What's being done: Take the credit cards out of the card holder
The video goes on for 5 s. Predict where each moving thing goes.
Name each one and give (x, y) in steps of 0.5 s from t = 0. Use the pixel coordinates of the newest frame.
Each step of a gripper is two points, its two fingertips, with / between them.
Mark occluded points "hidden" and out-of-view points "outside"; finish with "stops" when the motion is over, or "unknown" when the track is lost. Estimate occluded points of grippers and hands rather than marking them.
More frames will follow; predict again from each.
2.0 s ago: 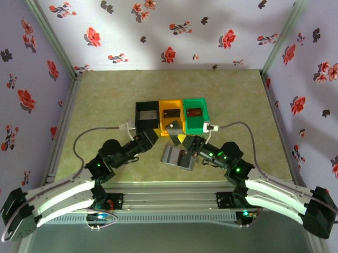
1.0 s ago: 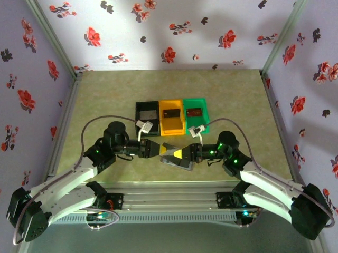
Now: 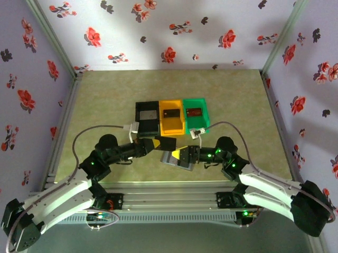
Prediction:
black credit card: (165, 143) (165, 143) (165, 142) (167, 141) (174, 122) (172, 114) (171, 111) stops
robot's left gripper: (158, 141)/(158, 141) (158, 141)/(158, 141) (158, 140)/(158, 140) (155, 140)/(159, 138) (117, 115)/(134, 113) (106, 131)/(126, 130) stops
robot's right gripper: (173, 153)/(174, 152) (174, 147)/(175, 146) (173, 146)/(174, 146) (175, 143)/(175, 143) (181, 126)/(181, 126) (175, 115)/(176, 115) (174, 112)/(174, 112) (174, 110)/(174, 110) stops

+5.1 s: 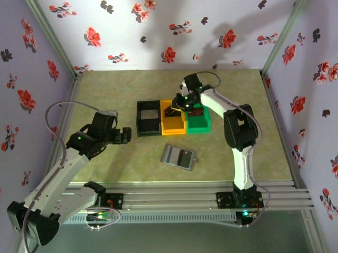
robot's left gripper: (105, 131)/(125, 131) (105, 131)/(125, 131) (105, 131)/(125, 131) (110, 133)/(130, 133) (130, 139)/(149, 141) (153, 144)/(172, 144) (155, 144)/(173, 142) (154, 146)/(172, 144) stops
robot's right gripper: (172, 107)/(175, 108) (173, 104)/(176, 106) (175, 97)/(179, 98) (184, 114)/(191, 115) (191, 147)/(197, 148) (191, 154)/(196, 157) (187, 163)/(192, 165) (193, 154)/(197, 156) (190, 155)/(197, 157) (193, 162)/(199, 163) (197, 159)/(197, 160)

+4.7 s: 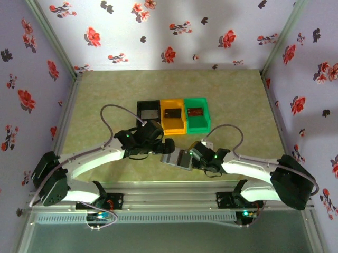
robot's left gripper: (153, 147)/(171, 145) (154, 147)/(172, 145) (158, 150)/(176, 147) (162, 152)/(178, 148) (164, 151)/(178, 148) (167, 151)/(179, 148) (174, 151)/(184, 148) (176, 152)/(185, 149) (176, 153)/(185, 150) (176, 153)/(184, 150) (175, 150)/(183, 147)
robot's right gripper: (195, 162)/(199, 163) (197, 156)/(197, 156) (194, 151)/(198, 152) (190, 156)/(190, 156) (191, 159)/(191, 159) stops

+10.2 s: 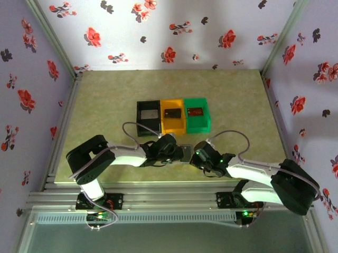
black credit card: (185, 154) (185, 154) (185, 153) (183, 153) (181, 154) (179, 153) (176, 153) (172, 151) (172, 150) (174, 149) (175, 151)
robot's left gripper: (181, 153)/(183, 153) (180, 154)/(182, 153) (181, 152)/(181, 152) (179, 152)/(180, 152) (177, 153)/(177, 153) (175, 152)/(176, 152) (172, 151)/(173, 151) (168, 150)/(168, 150) (166, 150)/(166, 150) (168, 148)/(168, 148) (168, 148)/(169, 147)
robot's right gripper: (192, 160)/(193, 160) (192, 160)/(193, 160) (192, 160)/(193, 160) (192, 160)/(193, 160) (193, 161)/(193, 161) (195, 162)/(195, 162) (192, 158)/(193, 158) (181, 153)/(188, 156) (176, 152)/(181, 154) (173, 151)/(176, 152) (176, 151)/(177, 151)

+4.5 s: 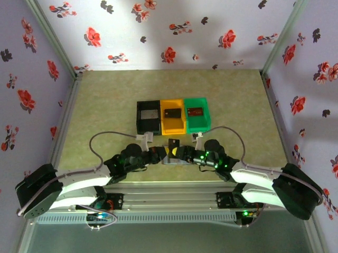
black credit card: (174, 149) (175, 151) (176, 153) (173, 158) (170, 161) (169, 162) (169, 160) (168, 151) stops
robot's left gripper: (168, 148)/(168, 148) (168, 147)/(169, 147) (158, 146)/(165, 145) (158, 148)/(169, 150) (166, 155)/(169, 156) (169, 156)/(169, 157) (167, 151)/(168, 151) (165, 144)/(166, 144) stops
robot's right gripper: (173, 151)/(176, 152) (176, 151)/(177, 151) (179, 153)/(179, 153) (176, 160)/(176, 160) (173, 166)/(173, 166) (173, 166)/(173, 166) (174, 166)/(175, 162) (176, 160)/(177, 157) (175, 154)/(176, 153) stops

